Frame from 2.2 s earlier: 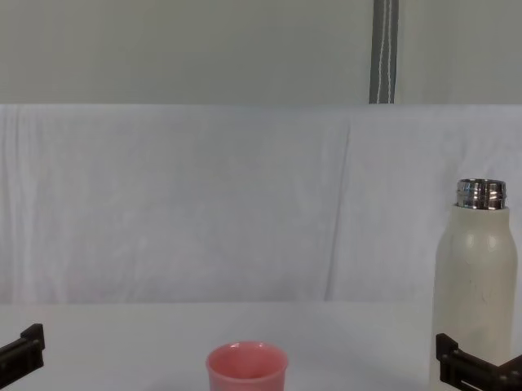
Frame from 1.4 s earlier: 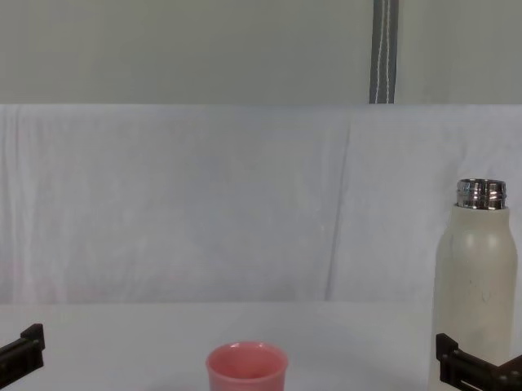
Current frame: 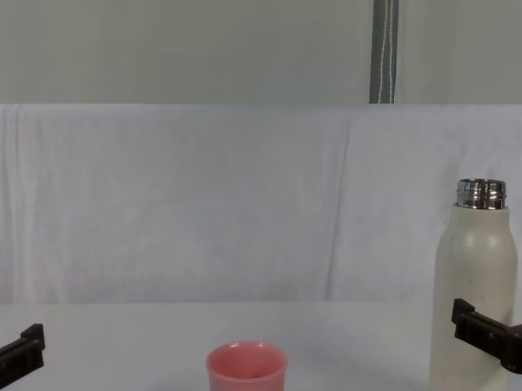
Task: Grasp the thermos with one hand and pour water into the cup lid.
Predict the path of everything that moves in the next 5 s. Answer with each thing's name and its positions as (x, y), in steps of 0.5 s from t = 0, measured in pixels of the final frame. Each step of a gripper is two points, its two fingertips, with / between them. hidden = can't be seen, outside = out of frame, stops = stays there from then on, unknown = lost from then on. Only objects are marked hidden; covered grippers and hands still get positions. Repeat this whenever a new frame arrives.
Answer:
cream thermos bottle: (474, 300) (474, 300) (475, 299) (476, 299) (474, 298) (471, 299) (471, 299) (471, 296) (471, 275) (478, 257) (471, 232)
robot's right gripper: (455, 299)/outside (443, 290)/(519, 290) (440, 285)/(513, 283) (440, 283)/(511, 281) (431, 281)/(499, 280) (426, 278)/(494, 276) (428, 278)/(493, 276) (426, 274)/(491, 271) (425, 251)/(491, 245) (432, 235)/(498, 222) (422, 218)/(486, 195)

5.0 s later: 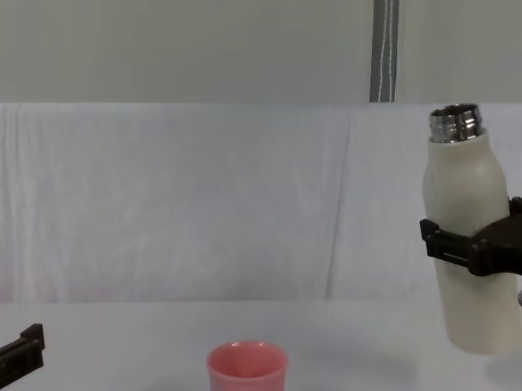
cream thermos bottle: (471, 232) (452, 232) (429, 237) (398, 267) (387, 298) (381, 315) (381, 314) (370, 303) (369, 300) (373, 296) (373, 291)
robot's right gripper: (422, 218)/(486, 195) (407, 219)/(464, 178) (376, 244)/(425, 191) (350, 285)/(389, 221) (347, 316)/(377, 246) (344, 342)/(366, 268) (345, 343)/(362, 267) (337, 336)/(348, 260) (338, 333)/(346, 258) (342, 329)/(348, 254) (342, 325)/(349, 250)

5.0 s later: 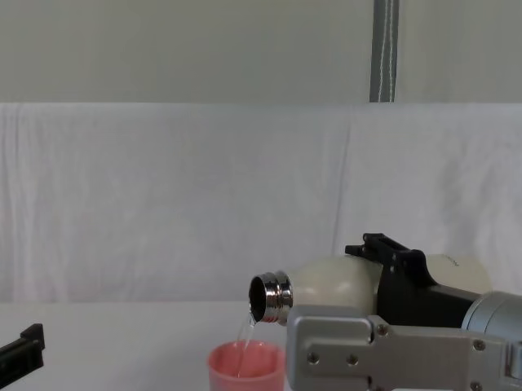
cream thermos bottle: (373, 291) (375, 282) (377, 275) (379, 272) (380, 270) (382, 265) (401, 256) (427, 256) (454, 259) (477, 268) (485, 286)
robot's right gripper: (342, 325)/(349, 250) (345, 315)/(350, 241) (346, 309)/(351, 235) (349, 306)/(354, 232) (349, 301)/(360, 228) (343, 292)/(368, 220) (360, 268)/(402, 205) (388, 254)/(444, 210) (412, 244)/(475, 216) (430, 249)/(494, 232) (442, 264)/(506, 258)

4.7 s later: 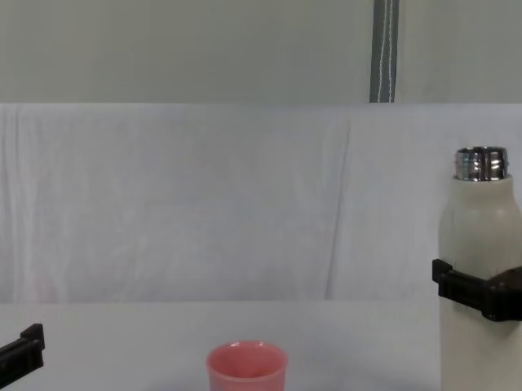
cream thermos bottle: (481, 281) (488, 289) (489, 295) (494, 294) (495, 298) stops
robot's right gripper: (435, 260)/(499, 249) (444, 264)/(508, 260) (444, 270)/(509, 266) (450, 268)/(515, 265) (450, 274)/(515, 270) (452, 277)/(517, 274) (452, 277)/(516, 274) (451, 277)/(516, 274) (450, 276)/(518, 273) stops

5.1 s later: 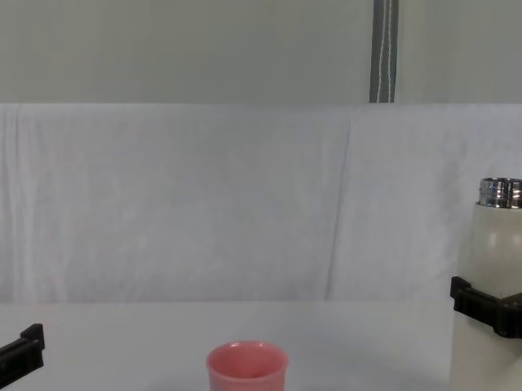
robot's right gripper: (453, 277)/(520, 273) (456, 276)/outside (465, 284)/outside (476, 287)/outside (485, 308)/outside (471, 325)/outside (452, 340)/(520, 329) (429, 360)/(496, 347) (403, 376)/(469, 361) (395, 384)/(460, 368) (396, 384)/(462, 369)

